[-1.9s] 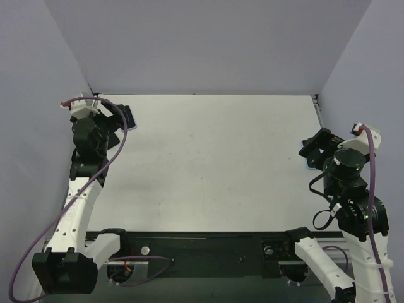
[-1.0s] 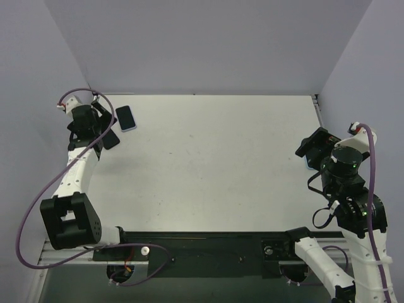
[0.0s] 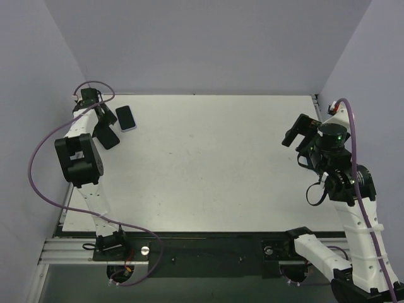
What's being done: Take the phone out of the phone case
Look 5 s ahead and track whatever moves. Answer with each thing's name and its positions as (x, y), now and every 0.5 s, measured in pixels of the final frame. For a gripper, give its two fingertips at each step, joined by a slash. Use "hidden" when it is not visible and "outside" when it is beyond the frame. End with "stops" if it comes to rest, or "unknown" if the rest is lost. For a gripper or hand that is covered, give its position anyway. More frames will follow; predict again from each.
black phone in black case: (106, 136) (106, 136) (106, 136) (106, 136) (109, 149) (140, 161) (180, 170) (206, 182) (214, 193) (213, 194) (217, 181)
robot's left gripper: (96, 136)/(112, 124) (97, 139)/(114, 130) (99, 144)/(116, 135) (102, 143)/(114, 136) (103, 157)/(117, 148) (132, 169)/(144, 157) (178, 180)/(190, 169) (197, 185)/(212, 188) (200, 195)/(211, 209) (200, 199)/(209, 216) (185, 175)/(202, 183)
robot's right gripper: (289, 133)/(314, 143) (290, 137)/(315, 147) (289, 137)/(314, 147) (290, 137)/(315, 147) (288, 140)/(313, 149) (270, 149)/(292, 156) (218, 169)/(237, 169) (227, 163)/(243, 168) (216, 193)/(224, 194) (210, 200)/(210, 201) (216, 175)/(216, 175)

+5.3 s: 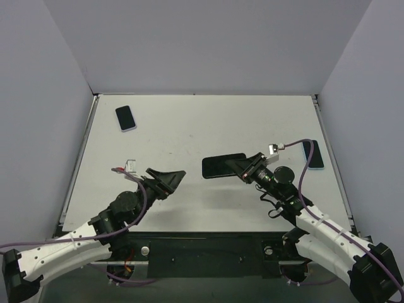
black phone in black case: (224, 165) (220, 162) (212, 165) (206, 171) (207, 188) (203, 182) (200, 175) (197, 175) (195, 178) (194, 168) (190, 152)
robot's left gripper: (176, 176)/(185, 171) (203, 173)/(204, 170) (201, 168)/(201, 167) (194, 167)/(194, 167) (197, 182)/(197, 182) (198, 165)/(198, 165) (202, 155)/(202, 155) (201, 161)/(200, 161) (201, 161)/(200, 161) (200, 160)/(198, 159) (197, 136)/(196, 135)
robot's right gripper: (226, 162)/(226, 162) (219, 161)/(219, 161) (216, 165)/(216, 165) (209, 198)/(213, 196) (213, 201)/(214, 199) (202, 191)/(203, 191) (200, 183)/(201, 182) (208, 200)/(209, 197) (205, 203)/(205, 203) (200, 202)/(200, 201) (212, 163)/(214, 161)

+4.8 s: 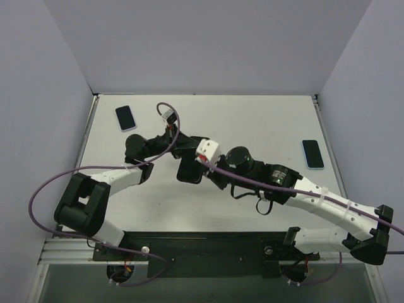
black phone in black case: (193, 160) (184, 136) (176, 121) (171, 121) (166, 122) (160, 123) (155, 123) (149, 119) (134, 115) stops
robot's left gripper: (203, 147)/(202, 144) (189, 110)/(188, 109) (174, 105)/(173, 103) (170, 105)/(169, 104) (171, 111)/(170, 109) (165, 107)/(164, 105) (150, 108)/(149, 107) (141, 106)/(140, 104) (127, 105)/(126, 103) (121, 106)/(119, 104) (124, 105)/(122, 103)
robot's right gripper: (204, 173)/(204, 173) (199, 154)/(205, 150) (182, 137)/(183, 137) (178, 138)/(178, 138) (176, 143)/(177, 142) (172, 137)/(174, 135) (161, 138)/(167, 139) (167, 140)/(171, 143) (146, 124)/(148, 125) (149, 133)/(153, 134) (141, 135)/(145, 135)

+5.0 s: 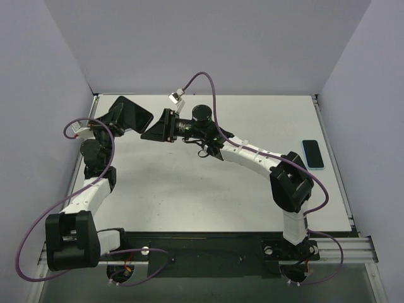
robot's left gripper: (123, 105)/(121, 103) (126, 106)/(124, 104) (128, 108)/(126, 106) (139, 108)/(137, 105) (137, 99)/(135, 97) (140, 102)/(139, 99) (136, 99)/(135, 97) (132, 98)/(131, 95) (133, 99)/(131, 96) (135, 98)/(133, 97) (137, 98)/(135, 96)
robot's right gripper: (142, 136)/(146, 136) (138, 132)/(140, 132) (138, 135)/(139, 135) (146, 139)/(146, 139) (167, 146)/(174, 143) (156, 132)/(160, 132) (148, 126)/(151, 126) (146, 125)/(146, 125) (145, 131)/(145, 131) (145, 136)/(146, 134) (144, 137)/(145, 134)

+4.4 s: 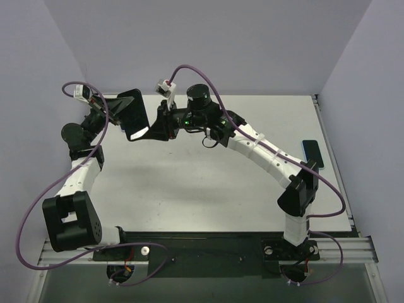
black phone in black case: (134, 115) (136, 115) (138, 114) (140, 116) (143, 116) (144, 116) (143, 116) (142, 114) (143, 112) stops
robot's left gripper: (135, 99)/(133, 97) (136, 98)/(134, 96) (138, 98)/(136, 96) (146, 100)/(144, 98) (146, 99)/(144, 97) (147, 97)/(146, 95) (149, 100)/(148, 98) (149, 97)/(148, 96) (150, 97)/(149, 95) (148, 92)/(147, 90) (152, 93)/(150, 92)

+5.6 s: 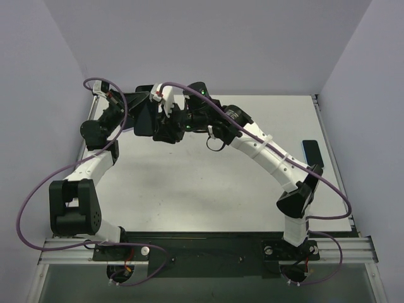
black phone in black case: (146, 110) (146, 106) (153, 112) (157, 122) (157, 124) (158, 123) (158, 122) stops
robot's left gripper: (152, 94)/(150, 92) (151, 89)/(149, 87) (162, 97)/(160, 96) (163, 106)/(162, 104) (163, 107)/(162, 105) (164, 107)/(163, 105) (164, 106)/(163, 103) (165, 106)/(164, 103) (166, 107)/(165, 104) (168, 106)/(167, 104) (168, 111)/(164, 104)
robot's right gripper: (153, 137)/(154, 135) (159, 130)/(161, 128) (168, 151)/(176, 145) (170, 147)/(173, 148) (163, 142)/(164, 143) (163, 143)/(165, 144) (165, 144)/(167, 146) (165, 144)/(167, 145) (166, 143)/(168, 145) (163, 139)/(165, 141) (161, 134)/(161, 135)

